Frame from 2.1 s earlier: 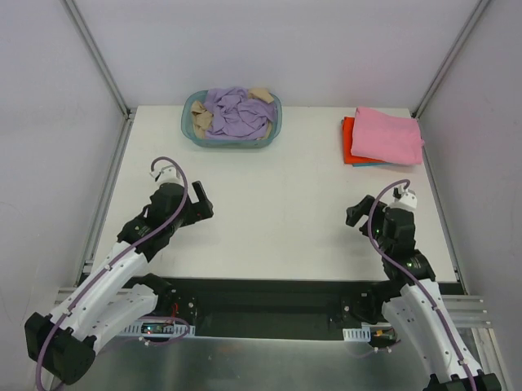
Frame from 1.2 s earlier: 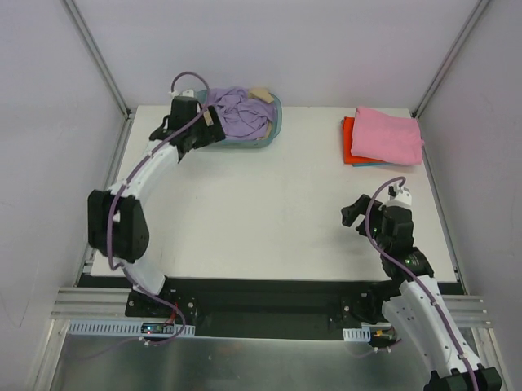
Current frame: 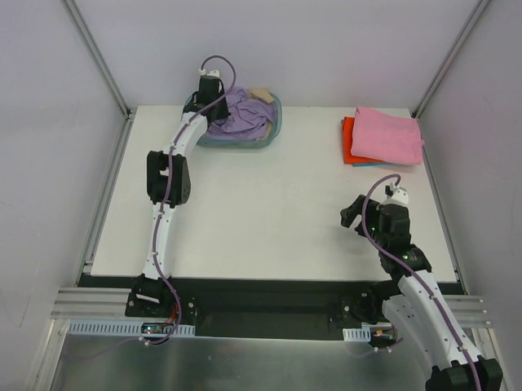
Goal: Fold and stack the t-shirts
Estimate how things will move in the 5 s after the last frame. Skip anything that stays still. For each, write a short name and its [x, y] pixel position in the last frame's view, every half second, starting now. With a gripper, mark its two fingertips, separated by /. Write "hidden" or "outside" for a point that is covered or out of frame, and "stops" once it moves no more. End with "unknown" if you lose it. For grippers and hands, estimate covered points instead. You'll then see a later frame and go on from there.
purple t-shirt: [238, 115] [238, 91] [247, 145] [262, 237] [266, 246] [266, 246] [266, 246] [267, 245] [264, 217] [279, 197] [318, 210]
robot's left gripper: [225, 111]/[226, 111] [236, 50]/[237, 50] [234, 41]/[235, 41] [250, 174]/[276, 184] [208, 243]/[235, 240] [199, 288]/[224, 279] [208, 283]/[221, 278] [217, 273]/[218, 273] [201, 215]/[202, 215] [138, 163]/[138, 163] [133, 154]/[134, 154]
robot's right gripper: [342, 211]/[366, 220] [343, 209]/[367, 218] [345, 209]/[368, 218] [347, 213]/[370, 222] [337, 216]/[361, 224] [262, 206]/[284, 191] [220, 216]/[233, 195] [233, 200]/[234, 198] [312, 131]/[312, 131] [411, 110]/[411, 110] [499, 117]/[500, 117]

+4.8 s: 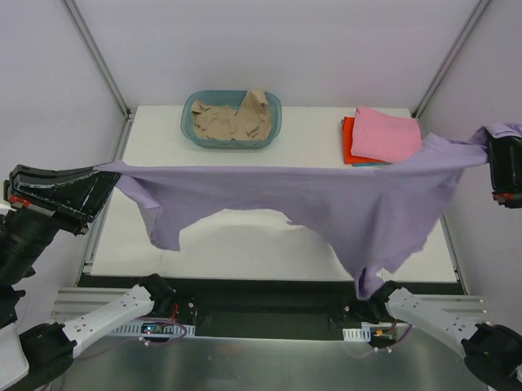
purple t-shirt: [334, 200] [294, 225] [277, 243] [275, 246] [275, 246] [273, 244] [270, 243] [269, 239] [264, 221] [262, 208] [262, 207]
robot's left gripper: [121, 161]/[122, 161] [176, 118]/[177, 118] [185, 169]/[214, 168] [194, 195]/[220, 189] [211, 208]/[234, 200] [178, 195]/[202, 183] [176, 190]/[201, 177] [186, 213]/[210, 202] [181, 196]/[204, 183] [179, 179]/[200, 165] [172, 214]/[195, 198]
robot's right gripper: [490, 121]/[490, 121] [445, 75]/[446, 75] [328, 154]/[354, 148] [342, 174]/[372, 179] [322, 210]/[348, 214] [322, 213]/[348, 218] [322, 208]/[348, 213] [321, 208]/[346, 212] [316, 183]/[340, 187] [315, 167]/[339, 170] [313, 209]/[339, 212]

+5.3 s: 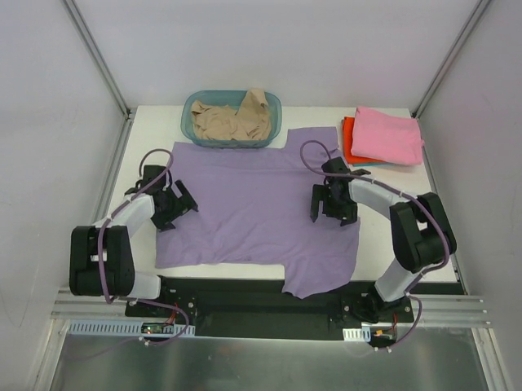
robot's left gripper: [174, 225]/[196, 209] [173, 207]/[194, 191] [154, 234]/[174, 212] [150, 256]/[161, 239] [154, 245]/[156, 241] [157, 236]/[158, 236] [158, 234]/[159, 233] [159, 232]/[160, 231] [159, 231]/[160, 230] [160, 230]/[160, 229] [152, 232]/[152, 231]
robot's right gripper: [315, 220]/[341, 223] [314, 200]/[339, 204] [317, 201]/[343, 206] [315, 206]/[341, 210] [317, 205]/[343, 210] [304, 245]/[332, 240] [307, 253]/[335, 252] [304, 238]/[331, 234] [320, 276]/[342, 274] [326, 270]/[331, 270] [328, 282]/[328, 282]

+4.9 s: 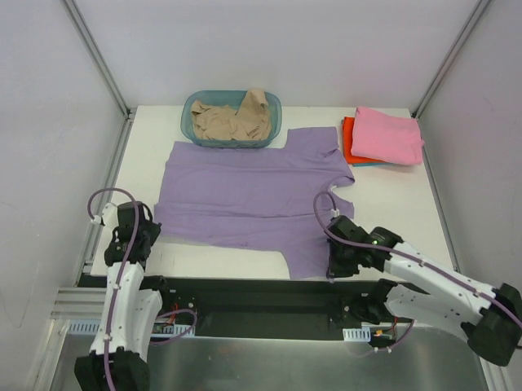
purple t-shirt: [264, 200] [263, 212] [261, 207] [262, 199] stops
robot's left gripper: [153, 228]/[154, 228] [151, 245]/[152, 244] [154, 242]/[154, 241] [156, 224]/[156, 224] [156, 210]/[157, 205] [149, 203]/[163, 178] [170, 225]/[184, 203] stops
robot's right gripper: [329, 276]/[329, 276] [336, 303]/[336, 303] [339, 260]/[339, 260] [340, 223]/[340, 223] [337, 205]/[339, 205] [319, 183]/[345, 186] [302, 207]/[323, 215] [292, 192]/[311, 201] [294, 175]/[316, 184] [335, 227]/[355, 234] [343, 233]/[347, 235]

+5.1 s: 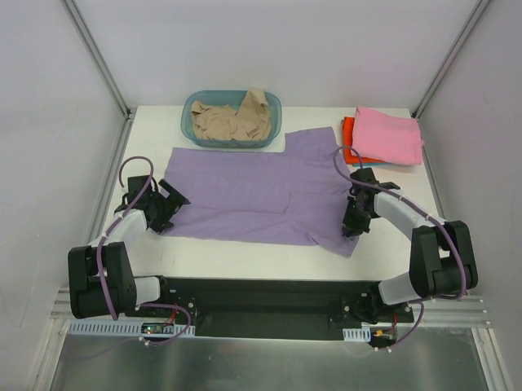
purple t-shirt: [262, 195] [262, 195] [262, 194] [261, 194] [261, 195] [260, 203] [260, 223] stops
robot's left gripper: [172, 222]/[188, 201] [172, 221]/[188, 201] [171, 221]/[187, 200] [168, 218]/[185, 197] [176, 211]/[193, 191] [170, 230]/[188, 209] [162, 253]/[180, 230] [148, 200]/[168, 177] [151, 176]/[167, 161] [159, 184]/[169, 175] [164, 181]/[165, 180]
robot's right gripper: [344, 234]/[346, 234] [351, 223]/[351, 223] [353, 209]/[354, 210] [341, 206]/[369, 211] [302, 215]/[326, 220] [303, 228]/[327, 233] [309, 246]/[334, 251] [306, 166]/[332, 171] [300, 141]/[324, 144] [297, 149]/[318, 151] [306, 155]/[308, 155]

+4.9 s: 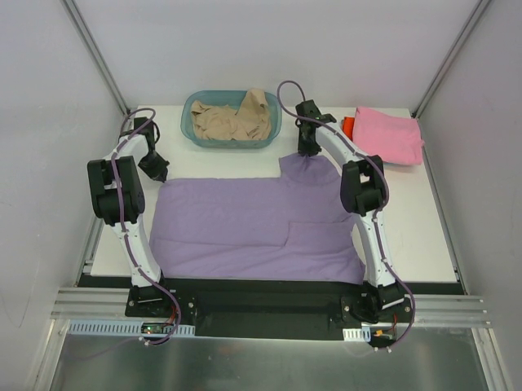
purple t-shirt: [260, 225] [260, 225] [259, 228] [254, 238] [254, 244] stops
robot's left gripper: [164, 181]/[165, 180] [164, 184]/[165, 183] [162, 193]/[163, 193] [158, 212]/[158, 211] [152, 222]/[152, 222] [138, 238]/[155, 213] [161, 227]/[179, 204] [166, 240]/[186, 219] stops
robot's right gripper: [305, 155]/[310, 155] [305, 156]/[305, 156] [310, 163]/[311, 163] [324, 195]/[324, 195] [333, 224]/[333, 224] [322, 254]/[348, 254] [311, 233]/[337, 230] [304, 249]/[329, 246] [318, 269]/[341, 265] [300, 241]/[325, 238] [281, 277]/[301, 264]

